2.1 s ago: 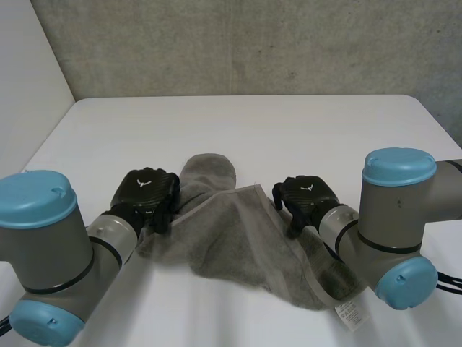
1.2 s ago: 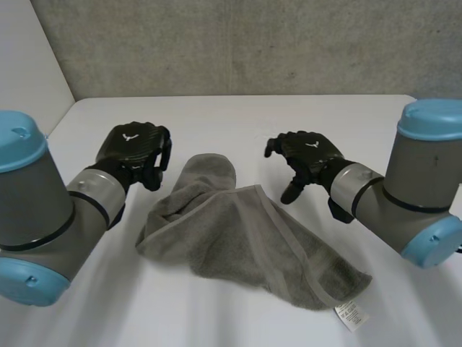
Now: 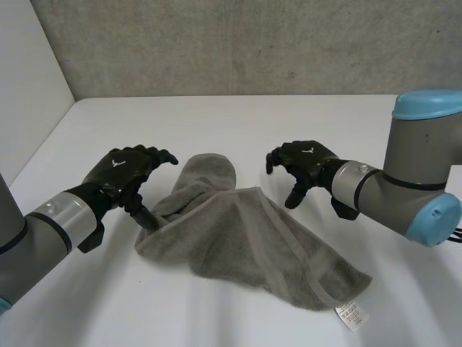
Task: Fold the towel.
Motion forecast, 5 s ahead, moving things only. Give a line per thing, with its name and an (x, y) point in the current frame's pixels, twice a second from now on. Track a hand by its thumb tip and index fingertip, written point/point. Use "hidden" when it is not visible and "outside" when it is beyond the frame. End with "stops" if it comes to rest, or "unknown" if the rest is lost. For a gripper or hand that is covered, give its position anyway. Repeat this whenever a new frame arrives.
grey towel: (247, 237) (247, 237) (253, 223) (282, 224) (312, 224) (278, 101) (252, 162) (248, 178) (249, 182) (252, 181) (254, 180)
left hand: (154, 227)/(177, 163) (142, 233)/(160, 177) (144, 228)/(162, 171) (178, 219)/(194, 177) (211, 210)/(225, 182) (170, 77)/(173, 56) (155, 157)/(162, 137) (149, 185)/(158, 164) (146, 200)/(156, 178) (147, 202)/(157, 180) (148, 205)/(158, 182)
right hand: (289, 206)/(269, 172) (252, 210)/(238, 185) (276, 180)/(262, 160) (321, 189)/(305, 167) (366, 198)/(349, 174) (393, 61)/(385, 29) (339, 161)/(323, 136) (332, 202)/(314, 176) (336, 227)/(319, 200) (348, 198)/(332, 171) (360, 169)/(345, 142)

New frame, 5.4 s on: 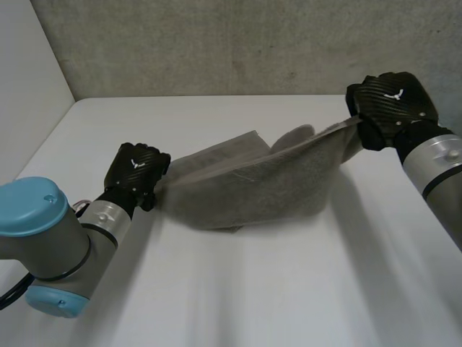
grey towel: (256, 179) (269, 178) (269, 181) (270, 179) (266, 179) (278, 119) (244, 124) (236, 130) (236, 100) (238, 148) (242, 195)
left hand: (149, 207)/(160, 184) (158, 219)/(176, 187) (162, 189)/(180, 159) (169, 201)/(181, 172) (155, 199)/(167, 172) (98, 118)/(108, 98) (67, 63)/(74, 41) (100, 80)/(109, 56) (86, 81)/(95, 55) (72, 160)/(83, 136) (86, 185)/(100, 160)
right hand: (370, 145)/(355, 119) (391, 145)/(377, 119) (379, 157)/(365, 132) (385, 151)/(371, 124) (391, 158)/(373, 127) (422, 65)/(408, 25) outside (376, 90)/(359, 65) (376, 99)/(359, 73) (392, 149)/(371, 121) (400, 175)/(374, 147)

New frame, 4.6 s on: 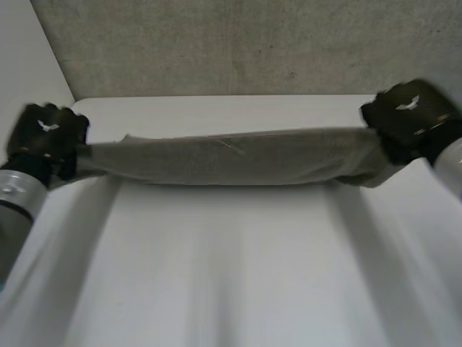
grey towel: (238, 158) (242, 196) (244, 199) (265, 202) (286, 205) (307, 208) (279, 211) (250, 212) (251, 211) (232, 204) (224, 216)
left hand: (69, 176)/(81, 152) (93, 184)/(106, 159) (127, 179)/(138, 155) (126, 184)/(138, 147) (126, 190)/(138, 138) (125, 196)/(139, 129) (141, 192)/(158, 121) (171, 195)/(193, 121) (189, 235)/(207, 172) (149, 213)/(157, 142) (154, 192)/(158, 119)
right hand: (396, 159)/(374, 130) (395, 175)/(370, 147) (367, 176)/(350, 150) (398, 186)/(386, 160) (430, 196)/(423, 171) (461, 206)/(459, 181) (377, 180)/(354, 142) (292, 206)/(261, 149) (328, 239)/(313, 212) (209, 230)/(190, 202) (254, 224)/(212, 168)

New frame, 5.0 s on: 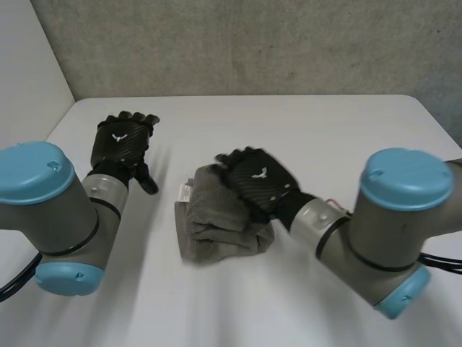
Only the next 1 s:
left hand: (154, 192)/(158, 119) (204, 229)/(217, 161) (193, 200)/(206, 127)
right hand: (254, 224)/(212, 168) (261, 234)/(240, 179) (284, 185)/(269, 120)

